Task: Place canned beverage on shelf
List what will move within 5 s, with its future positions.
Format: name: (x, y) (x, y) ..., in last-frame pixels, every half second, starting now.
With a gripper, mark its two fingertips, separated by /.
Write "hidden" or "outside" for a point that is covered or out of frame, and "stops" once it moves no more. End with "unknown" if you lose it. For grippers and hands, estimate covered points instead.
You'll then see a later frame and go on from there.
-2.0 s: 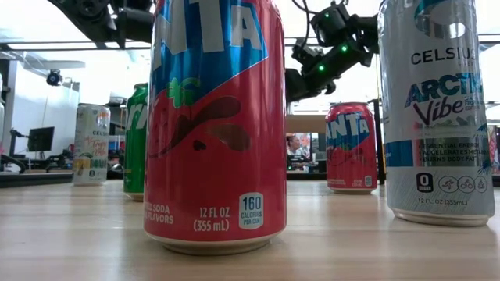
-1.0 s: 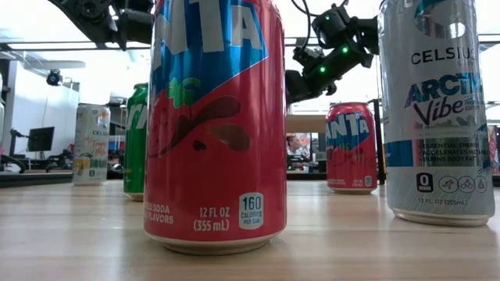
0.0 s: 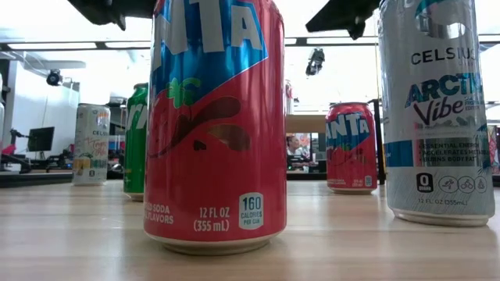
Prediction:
robot's left gripper: (252, 7)/(252, 7) outside (177, 19)/(177, 19) (152, 22)/(152, 22) (161, 43)/(160, 42) (171, 69)/(161, 59) (177, 72)/(164, 58) (181, 85)/(167, 76) (180, 90)/(166, 84) (187, 120)/(175, 113) (188, 123)/(176, 115)
robot's right gripper: (309, 28)/(309, 29) (347, 28)/(347, 29) (380, 42)/(379, 43) (378, 41)/(377, 43) (377, 40)/(376, 42) (377, 40)/(376, 42) (377, 40)/(376, 42) (377, 40)/(377, 42) (377, 40)/(376, 41) (376, 39)/(375, 40) (371, 37)/(370, 39)

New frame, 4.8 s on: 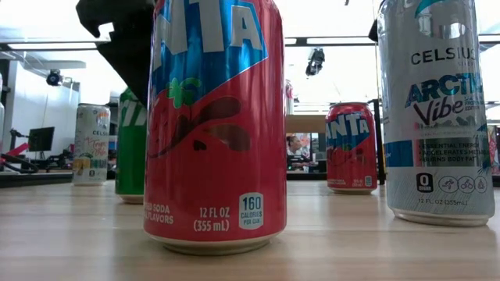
green Sprite can: (148, 144) (145, 129) hidden hidden hidden hidden hidden hidden hidden hidden hidden
robot's left gripper: (188, 125)/(177, 118) (185, 111)/(171, 103) (203, 68)/(190, 59) (219, 52)/(207, 43) (246, 36)/(251, 30) (240, 72)/(243, 70) (242, 80)/(244, 77) (244, 80)/(247, 78) (245, 82)/(248, 79) stops

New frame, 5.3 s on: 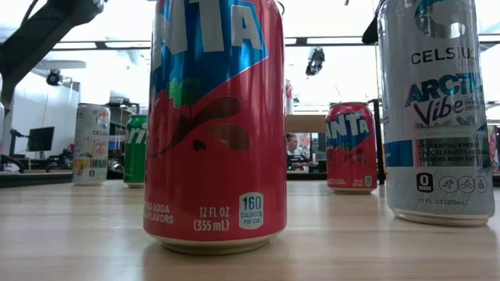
robot's left gripper: (247, 79)/(250, 75) (241, 56)/(244, 52) (237, 8)/outside (225, 1)/outside (207, 22)/(209, 1) (200, 44)/(204, 28) (201, 52)/(204, 46) (202, 51)/(202, 51) (195, 62)/(195, 62) (202, 55)/(202, 55) (213, 70)/(213, 70)
robot's right gripper: (366, 40)/(366, 42) (355, 37)/(354, 39) (311, 44)/(312, 44) (288, 67)/(289, 67) (280, 76)/(280, 76) (269, 76)/(269, 76) (262, 72)/(262, 72) (247, 78)/(247, 78) (244, 80)/(244, 80) (250, 69)/(251, 69) (252, 71)/(252, 71)

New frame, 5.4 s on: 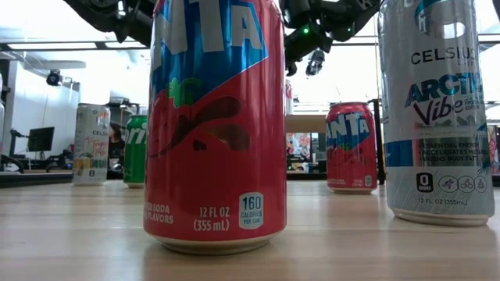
robot's left gripper: (219, 70)/(219, 70) (218, 70)/(218, 70) (205, 56)/(205, 56) (205, 40)/(205, 40) (205, 41)/(205, 41) (203, 39)/(203, 39) (204, 39)/(204, 39) (203, 42)/(203, 42) (192, 61)/(192, 61) (202, 76)/(202, 76) (203, 74)/(203, 74)
robot's right gripper: (247, 79)/(248, 79) (244, 78)/(244, 78) (241, 77)/(241, 77) (240, 73)/(240, 73) (247, 73)/(248, 73) (239, 73)/(239, 74) (236, 75)/(237, 76) stops

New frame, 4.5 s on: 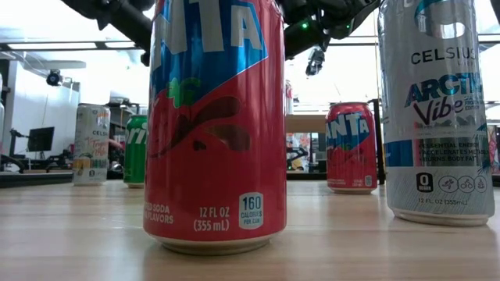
robot's left gripper: (202, 76)/(202, 76) (203, 74)/(203, 74) (194, 71)/(194, 71) (194, 61)/(194, 61) (199, 62)/(199, 62) (205, 62)/(205, 62) (206, 70)/(206, 70) (208, 72)/(208, 72) (201, 65)/(201, 65) (205, 54)/(205, 54) (201, 49)/(201, 49)

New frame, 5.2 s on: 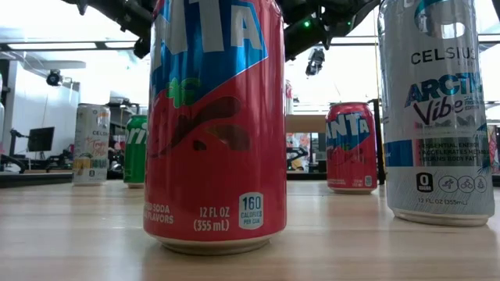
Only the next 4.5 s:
robot's left gripper: (197, 59)/(197, 59) (203, 73)/(203, 73) (200, 72)/(200, 72) (205, 51)/(205, 51) (212, 13)/(212, 13) (212, 2)/(212, 2) outside outside outside outside
robot's right gripper: (232, 80)/(232, 80) (231, 79)/(232, 79) (233, 82)/(234, 82) (240, 71)/(240, 71) (264, 56)/(264, 56) (302, 46)/(302, 47) (340, 37)/(341, 38) (400, 51)/(401, 52) (418, 72)/(419, 72) (415, 87)/(416, 87)

